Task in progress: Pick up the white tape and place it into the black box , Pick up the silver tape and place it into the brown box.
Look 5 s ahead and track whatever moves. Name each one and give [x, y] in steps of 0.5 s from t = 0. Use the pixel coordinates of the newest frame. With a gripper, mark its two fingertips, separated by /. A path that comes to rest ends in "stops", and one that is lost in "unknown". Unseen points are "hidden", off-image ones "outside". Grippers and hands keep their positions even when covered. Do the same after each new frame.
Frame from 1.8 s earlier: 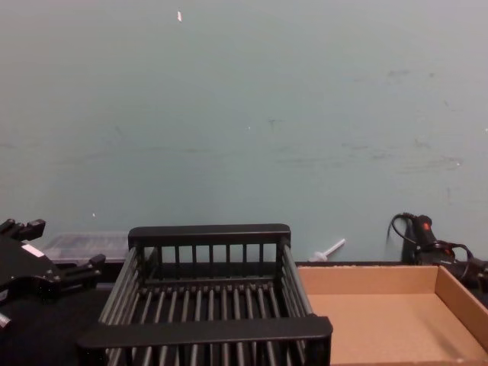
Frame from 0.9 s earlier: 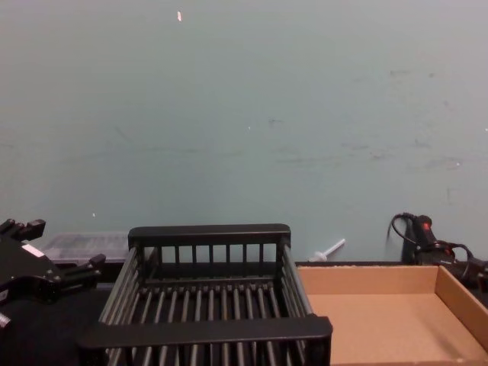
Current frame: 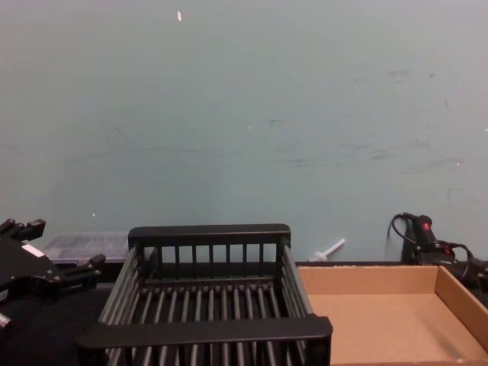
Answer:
robot's right gripper: [473, 258]/outside [468, 260]/outside [465, 291]/outside [458, 349]/outside outside outside outside outside outside outside outside

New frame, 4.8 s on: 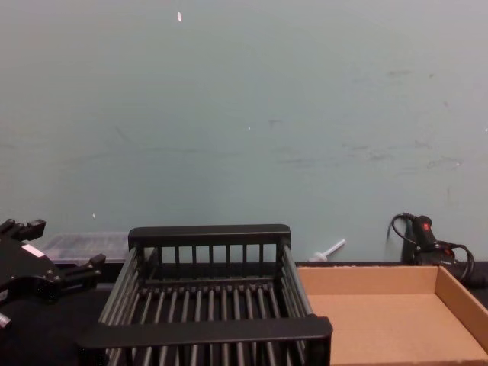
white tape roll: hidden hidden hidden hidden [460, 348] [415, 277] [339, 235] [273, 219] [247, 235] [228, 258] [237, 307]
robot's right gripper: outside outside outside outside [483, 320]/outside [435, 245]/[440, 242] [363, 203]/[368, 200] [289, 187]/[294, 184] [251, 208]/[256, 205] [247, 214]/[252, 210] [237, 219]/[258, 203]

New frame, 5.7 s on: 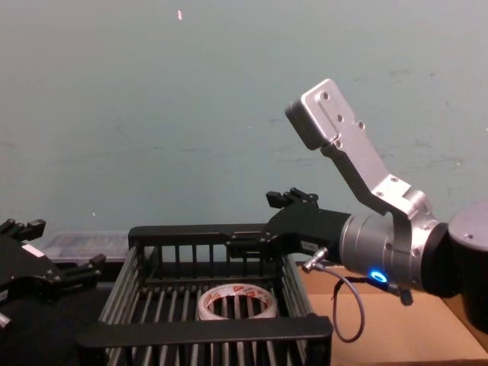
robot's right gripper: [226, 227]/[270, 195] [234, 226]/[277, 193] [265, 215]/[310, 183] [309, 249]/[354, 211] [316, 334]/[357, 287] outside outside outside outside outside outside

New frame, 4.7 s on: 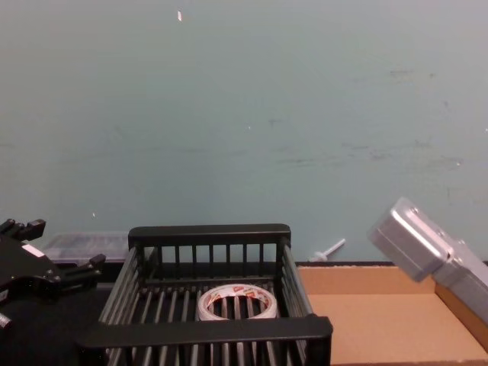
silver tape roll: hidden hidden hidden hidden [362, 307] [379, 254] [371, 261] [365, 280] [362, 293] [364, 313] [364, 313]
robot's right gripper: outside outside outside outside [368, 274]/[374, 268] [396, 213]/[404, 211] [383, 235]/[391, 233] [374, 265]/[382, 264] [372, 269]/[380, 268] [359, 270]/[389, 265] [351, 271]/[398, 263]

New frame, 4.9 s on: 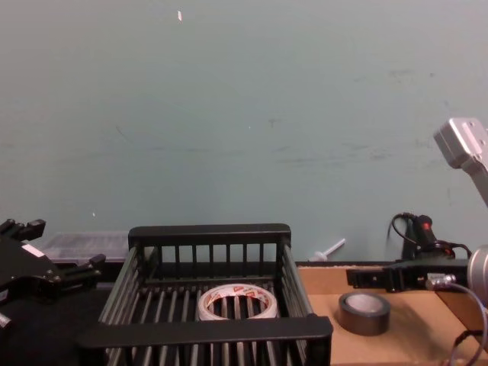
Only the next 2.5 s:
robot's right gripper: [352, 271]/[397, 264] [351, 269]/[398, 262] [370, 243]/[420, 232] [386, 240]/[437, 225] stops

